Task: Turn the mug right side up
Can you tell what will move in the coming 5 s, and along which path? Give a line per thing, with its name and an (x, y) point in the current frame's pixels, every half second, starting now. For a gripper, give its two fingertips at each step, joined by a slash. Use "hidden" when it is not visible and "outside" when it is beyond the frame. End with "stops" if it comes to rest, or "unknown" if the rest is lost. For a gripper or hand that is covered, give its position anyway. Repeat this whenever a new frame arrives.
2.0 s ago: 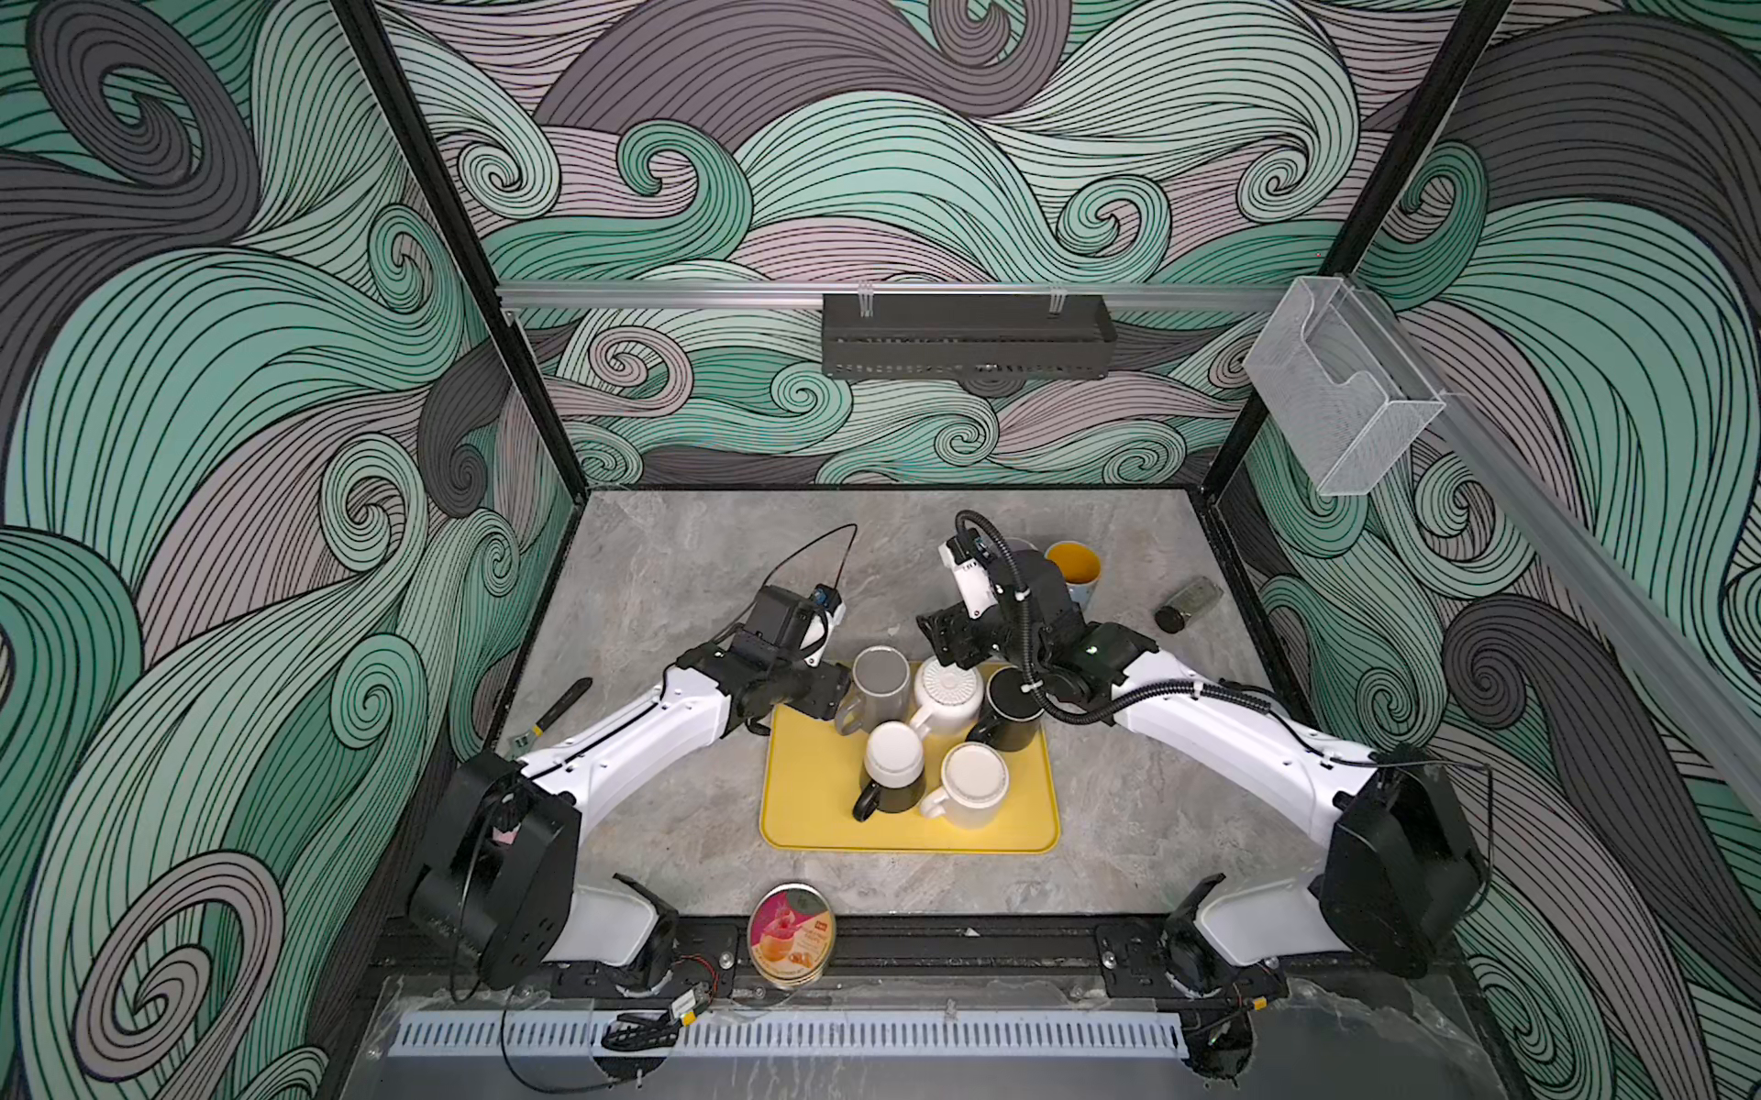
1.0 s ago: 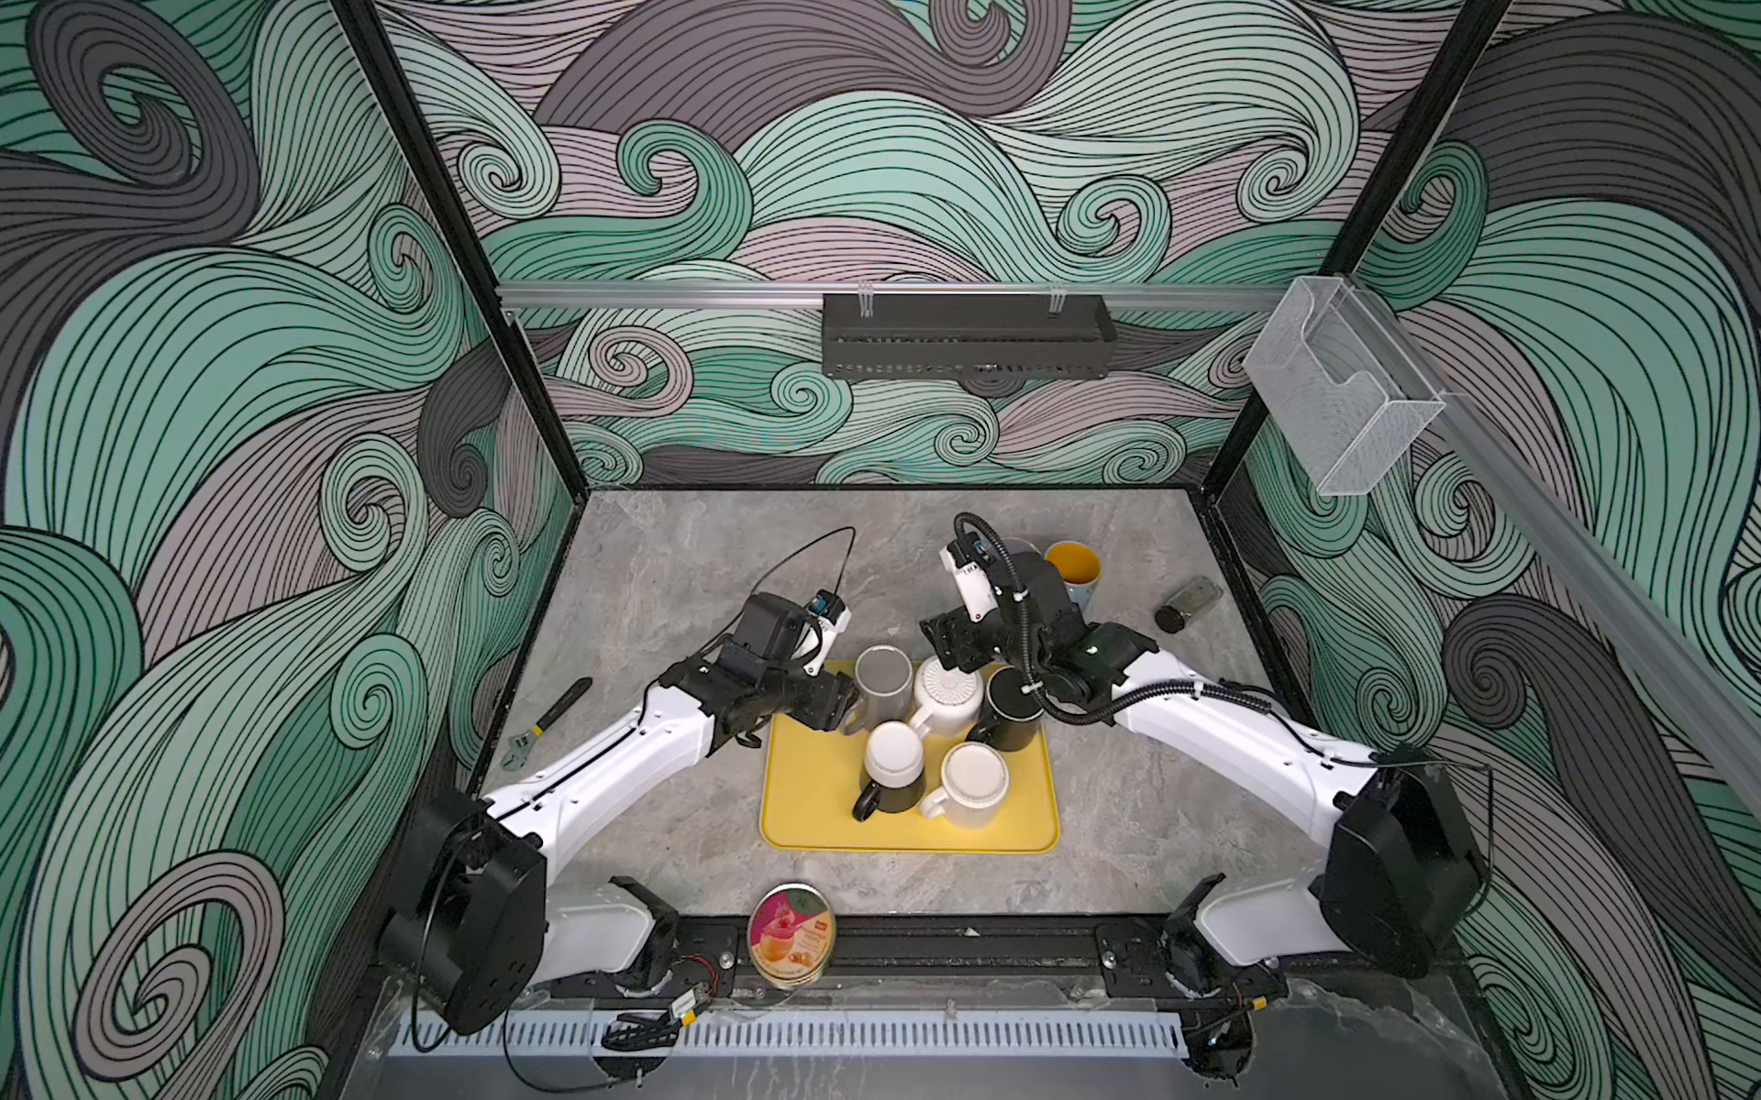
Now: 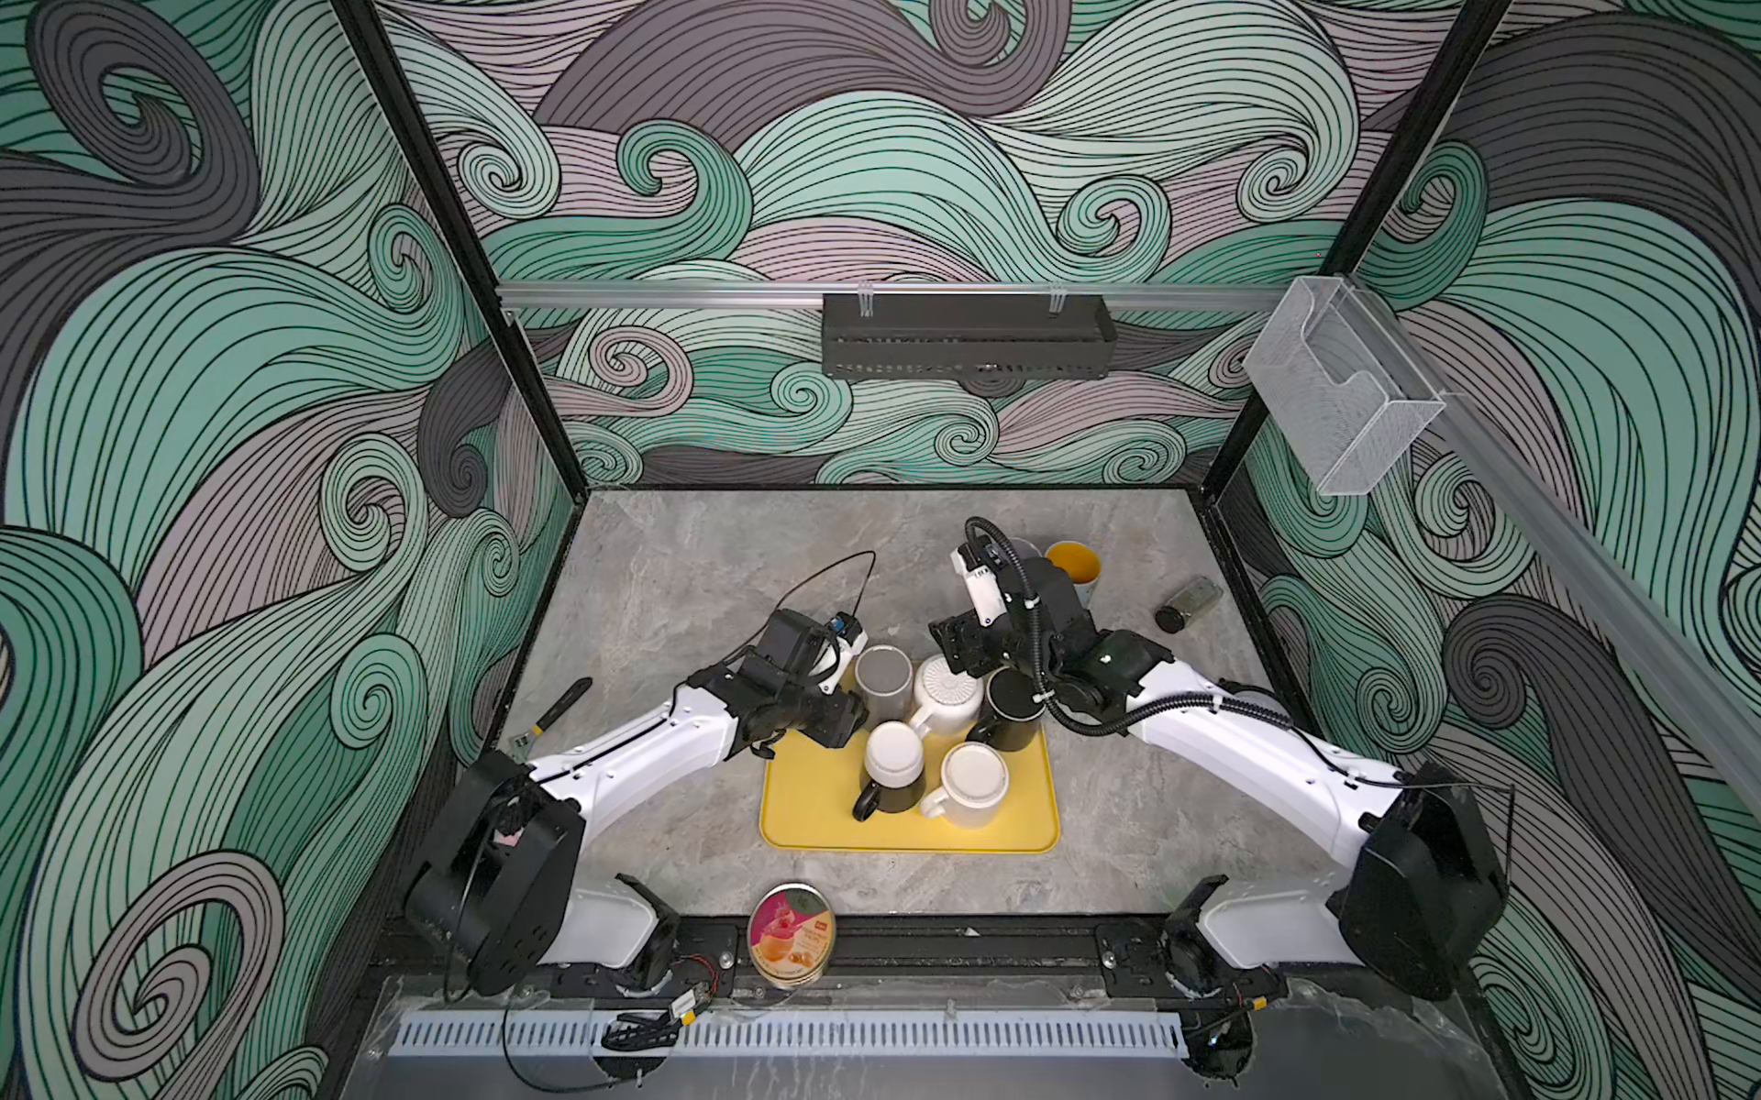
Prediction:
gray mug: (878, 687) (882, 680) (883, 676) (880, 676) (872, 675) (850, 655) (817, 616) (836, 540) (862, 505) (888, 524) (883, 533)
robot's left gripper: (835, 700)/(866, 717) (840, 697)/(869, 715) (848, 693)/(869, 705) (856, 701)/(867, 708) (856, 702)/(864, 706) (828, 687)/(836, 693) (807, 655)/(816, 659) (846, 577)/(851, 578) (865, 543)/(865, 543) (887, 569)/(889, 571) (879, 581)/(882, 584)
robot's right gripper: (931, 629)/(977, 607) (936, 637)/(982, 615) (938, 637)/(983, 618) (937, 638)/(980, 619) (938, 637)/(982, 618) (939, 634)/(983, 618) (946, 619)/(992, 609) (950, 584)/(977, 586) (940, 573)/(945, 574) (913, 575)/(914, 575) (920, 590)/(922, 585)

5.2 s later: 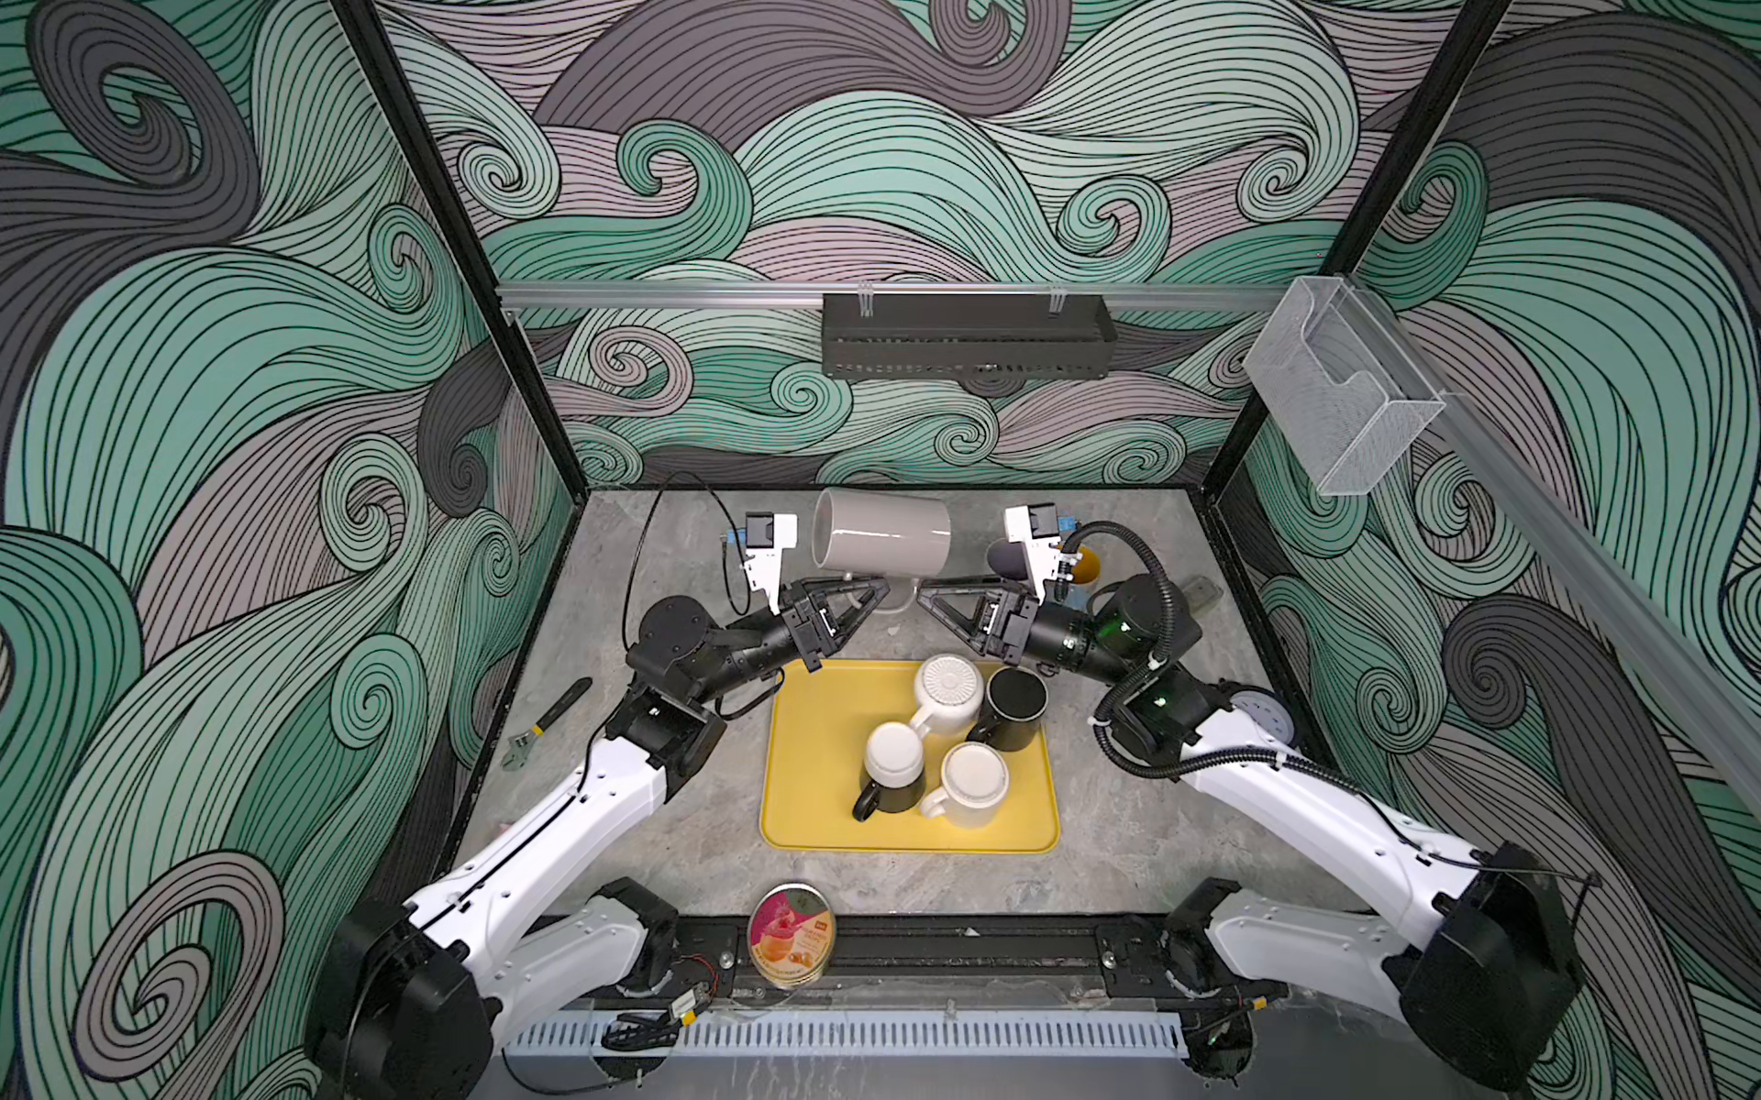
gray mug: (880, 536) (883, 528) (884, 519) (873, 511) (888, 510) (913, 532) (929, 554) (938, 567) (945, 578) stops
robot's left gripper: (883, 582)/(886, 585) (890, 572)/(892, 574) (893, 568)/(894, 570) (878, 571)/(892, 576) (750, 600)/(819, 600) (760, 661)/(824, 662) (776, 657)/(838, 658) stops
robot's right gripper: (919, 594)/(921, 588) (904, 585)/(905, 582) (895, 565)/(895, 564) (888, 550)/(888, 550) (909, 543)/(912, 545) (924, 554)/(931, 556) (927, 580)/(935, 580) (938, 589)/(946, 588) (947, 591)/(955, 590) (953, 601)/(960, 600) (956, 604)/(964, 603)

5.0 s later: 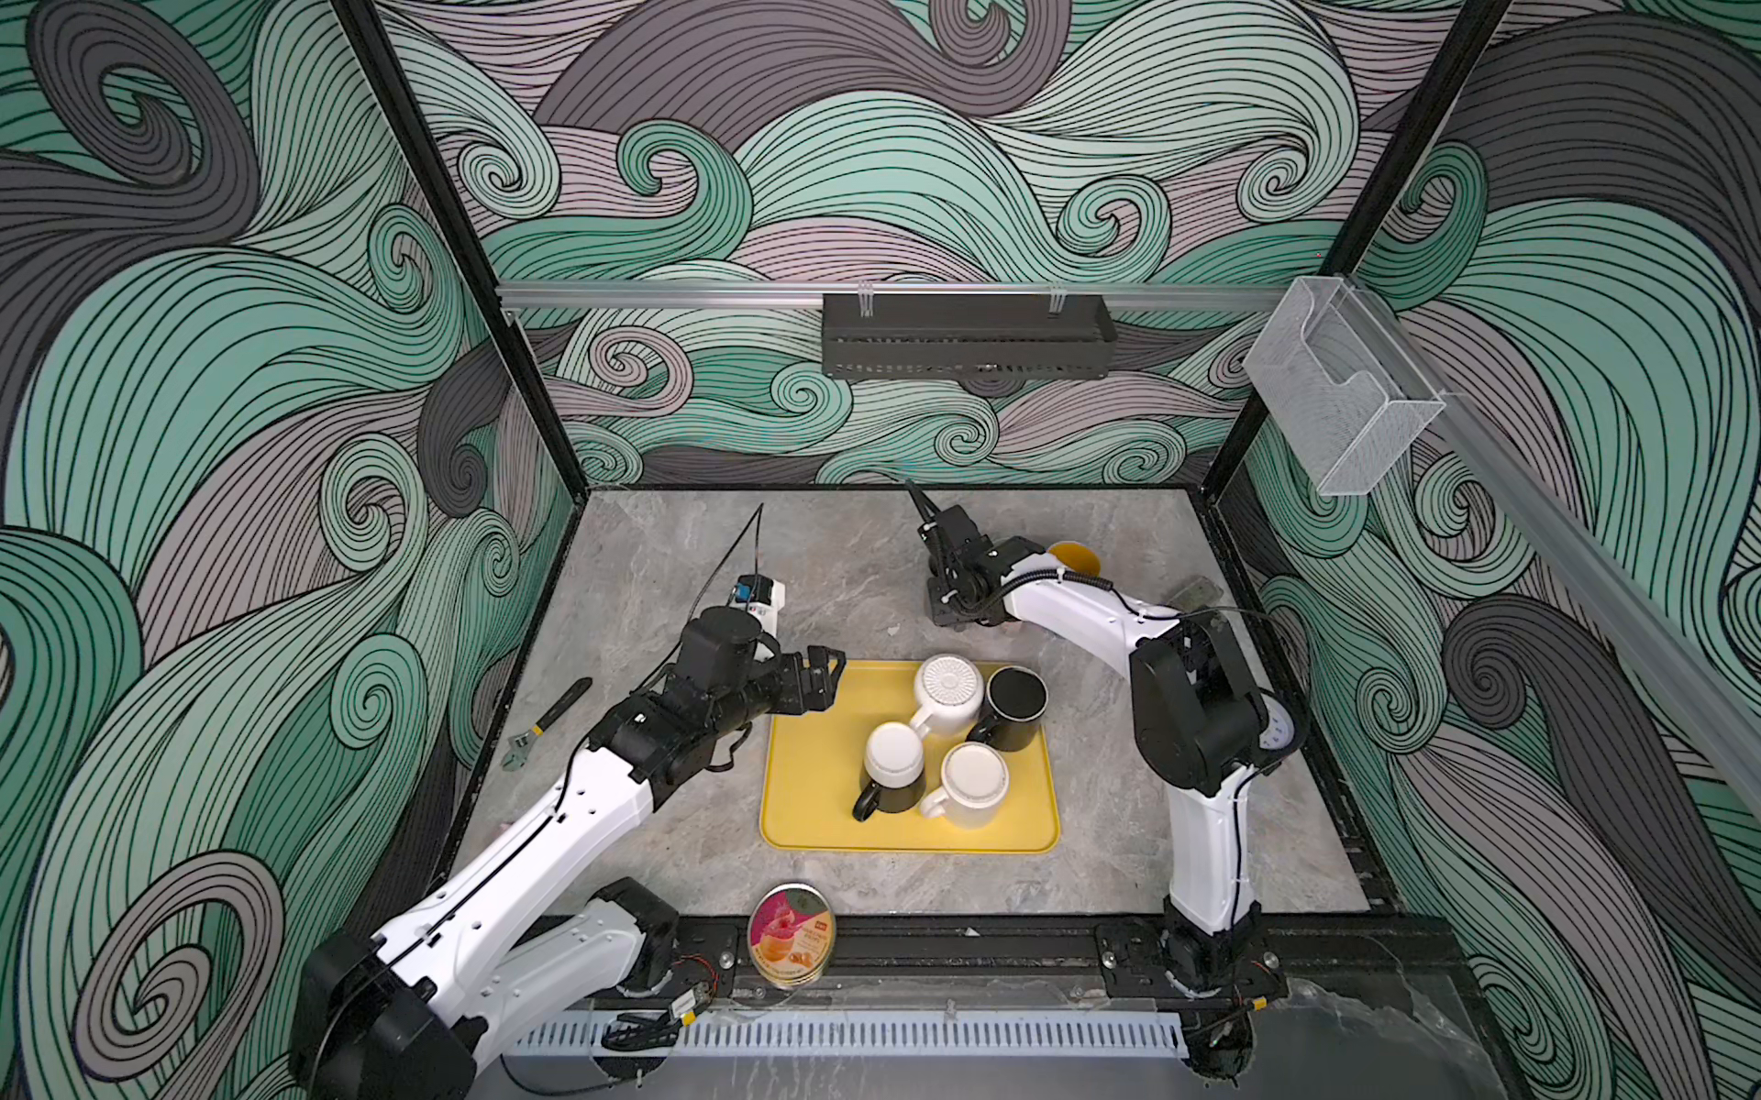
robot's left gripper: (784, 659)/(844, 659) (782, 661)/(843, 662) (782, 660)/(843, 661) (780, 659)/(841, 661) (787, 672)/(841, 675) (813, 713)/(860, 725) (824, 763)/(870, 784) (831, 771)/(877, 798) (842, 786)/(875, 808) (861, 777)/(892, 797) (863, 784)/(884, 798)
robot's right gripper: (956, 604)/(964, 603) (956, 604)/(968, 602) (946, 583)/(989, 579) (959, 570)/(1003, 567) (978, 592)/(1022, 587) (981, 606)/(1024, 601) (966, 617)/(1007, 611) (961, 634)/(1001, 626) stops

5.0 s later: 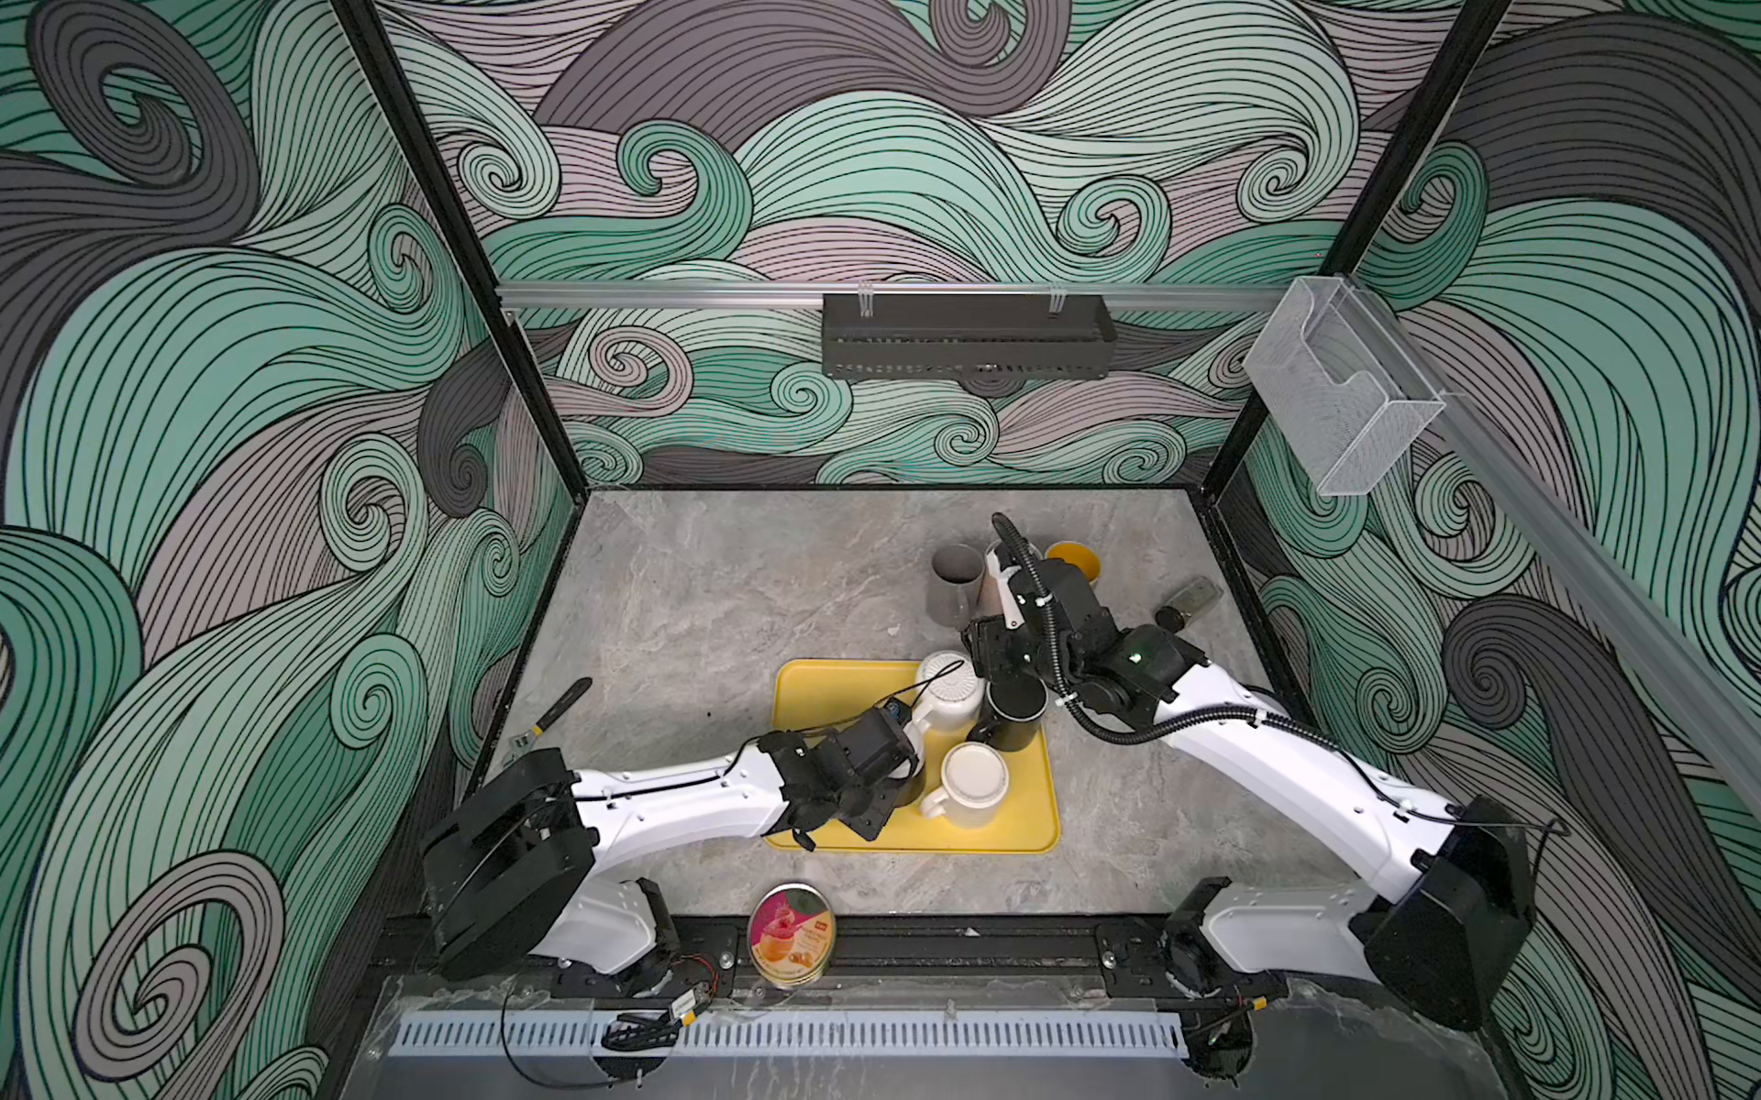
black mug with white base: (897, 759) (891, 756) (848, 684) (839, 612) (866, 560) (888, 532) (904, 540) (910, 537) (917, 533) stops
robot's left gripper: (863, 784)/(884, 798) (861, 779)/(870, 785) (826, 733)/(836, 739) (825, 646)/(834, 648) (877, 602)/(881, 602) (897, 576)/(898, 575) (915, 592)/(916, 593) (926, 591)/(927, 592) (933, 587)/(935, 590) (878, 603)/(904, 609) (774, 624)/(843, 628)
robot's right gripper: (962, 636)/(1004, 628) (962, 637)/(1003, 629) (964, 635)/(1005, 627) (964, 635)/(1006, 629) (935, 626)/(964, 622) (920, 612)/(929, 605) (922, 595)/(926, 592) (925, 584)/(926, 584) (926, 578)/(927, 578) stops

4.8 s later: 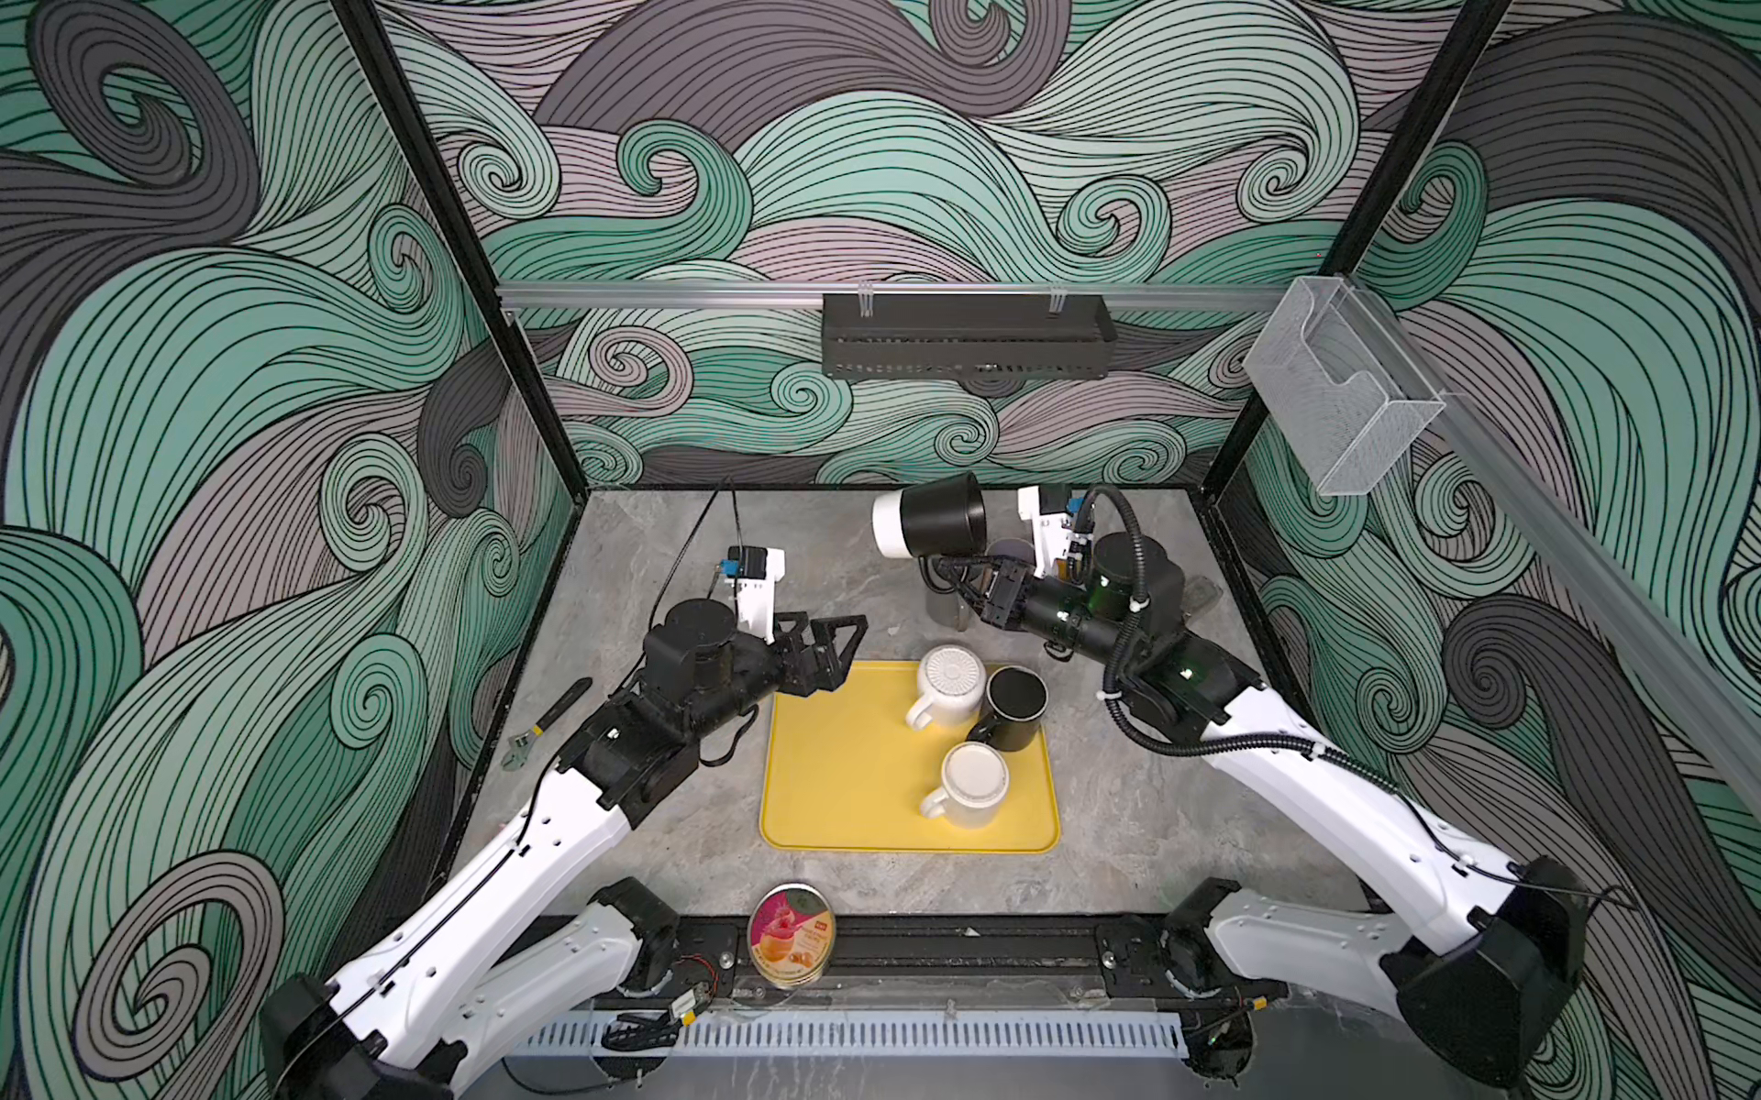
black mug with white base: (930, 522) (921, 559) (914, 552) (891, 548) (891, 568) (897, 585) stops
robot's left gripper: (808, 618)/(865, 623) (769, 638)/(838, 647) (747, 644)/(819, 644) (765, 654)/(835, 659) (766, 655)/(836, 660) (767, 656)/(837, 661) (766, 660)/(835, 666) stops
robot's right gripper: (940, 566)/(945, 567) (937, 600)/(946, 601) (930, 597)/(939, 596) (903, 584)/(913, 582) (901, 591)/(911, 589) (902, 600)/(912, 598) (908, 605)/(917, 603) (907, 615)/(917, 613) (907, 619)/(925, 616) (898, 607)/(935, 604) (906, 620)/(945, 614)

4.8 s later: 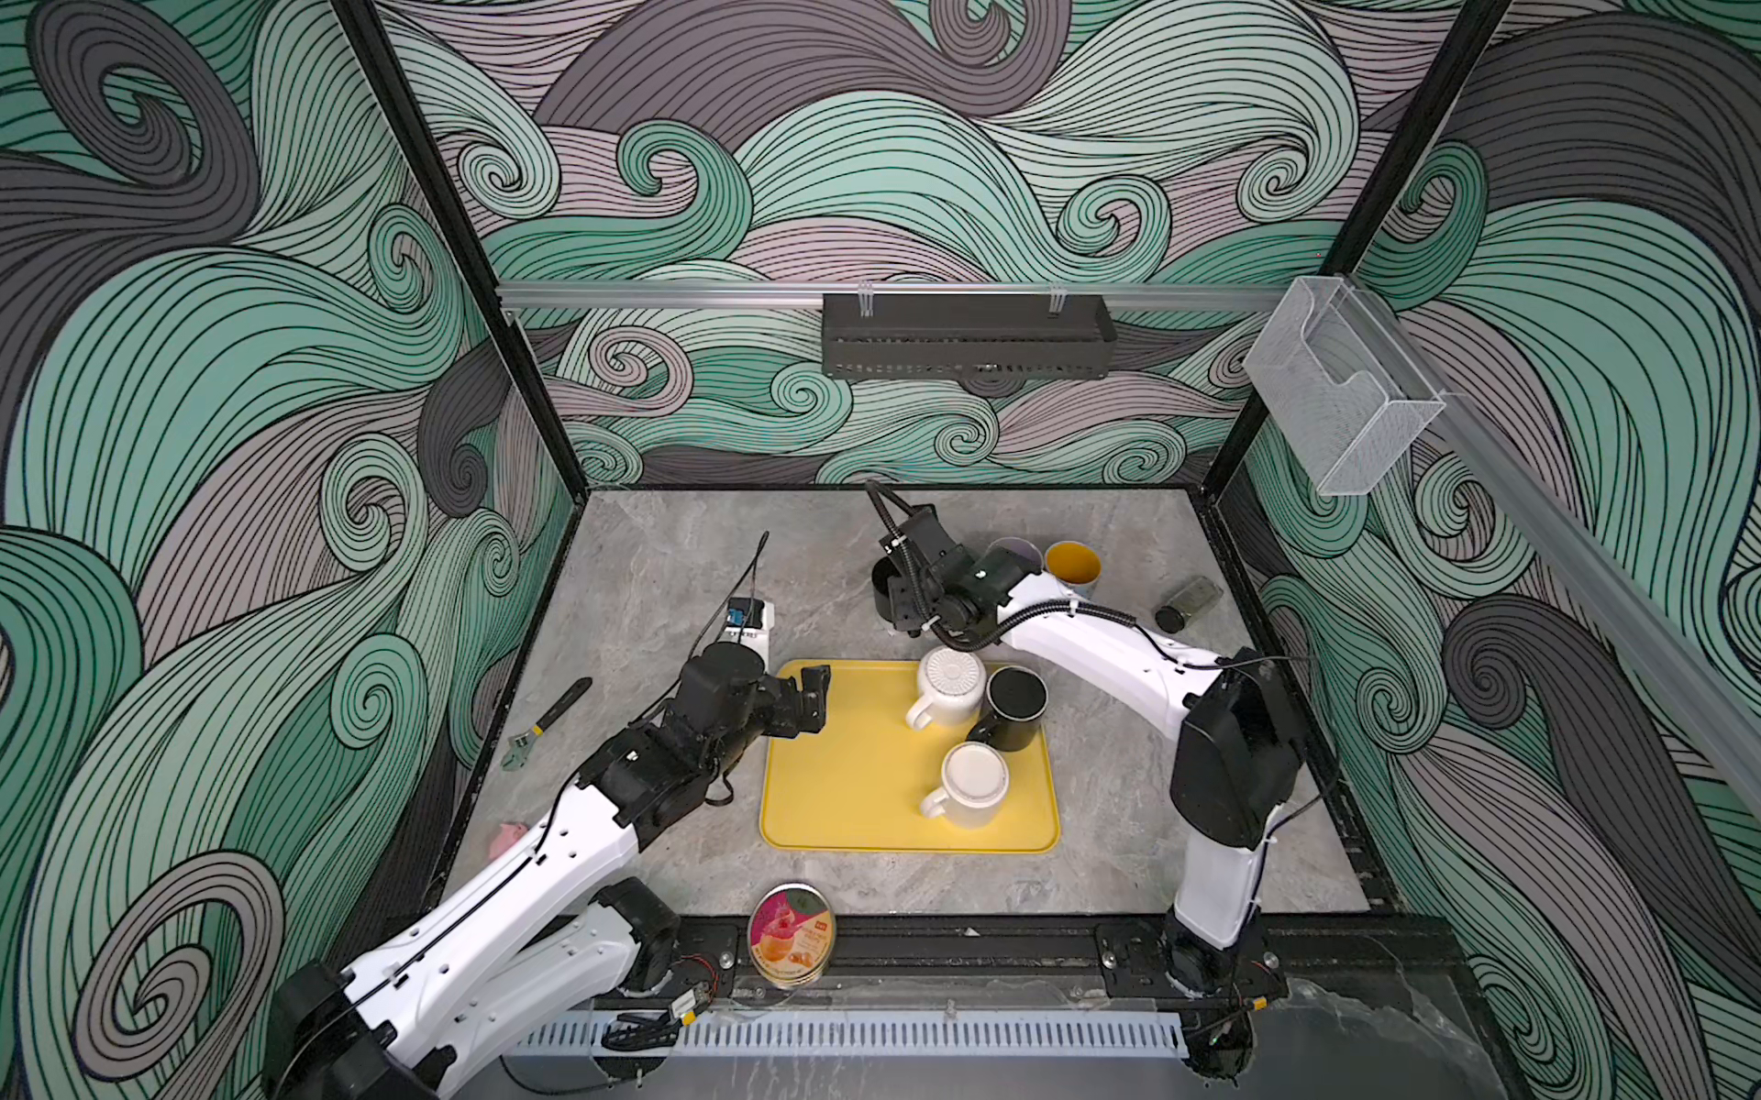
white mug: (947, 685) (947, 685) (947, 685) (947, 685) (948, 683) (951, 682) (952, 682) (949, 681) (939, 677) (920, 661) (870, 597)
robot's left gripper: (759, 667)/(828, 672) (784, 683)/(845, 691) (833, 702)/(881, 720) (876, 697)/(908, 719) (897, 694)/(924, 716) (909, 692)/(934, 713) (909, 703)/(932, 722) (921, 703)/(929, 710) (906, 709)/(915, 716) (886, 694)/(895, 701) (859, 662)/(870, 667)
robot's right gripper: (899, 601)/(938, 596) (924, 642)/(961, 635) (940, 660)/(978, 650) (964, 652)/(1002, 643) (982, 652)/(1022, 645) (995, 652)/(1036, 646) (989, 653)/(1030, 647) (984, 650)/(1025, 645) (978, 652)/(1018, 647) (978, 641)/(1018, 637) (986, 629)/(1025, 626)

